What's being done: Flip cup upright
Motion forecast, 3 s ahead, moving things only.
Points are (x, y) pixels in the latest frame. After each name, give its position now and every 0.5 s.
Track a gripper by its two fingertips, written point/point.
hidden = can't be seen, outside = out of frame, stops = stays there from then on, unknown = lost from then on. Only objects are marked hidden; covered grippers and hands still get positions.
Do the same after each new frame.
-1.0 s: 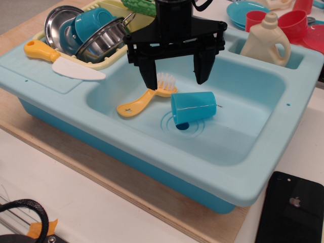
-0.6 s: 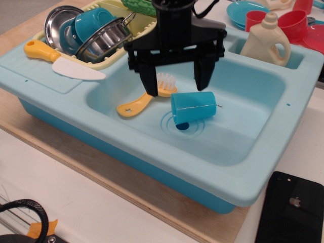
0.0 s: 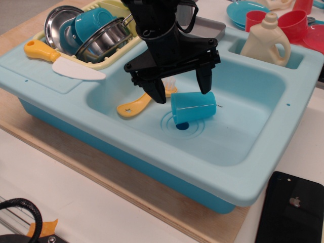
teal plastic cup: (193, 107) (193, 107) (194, 107) (197, 100) (178, 87) (169, 81) (164, 95)
black robot gripper: (163, 103)/(205, 93) (164, 111)/(202, 98) (177, 111)/(210, 94) (186, 100)/(205, 94) (182, 81)/(194, 85) (175, 82)/(186, 85) (172, 96)/(182, 99)

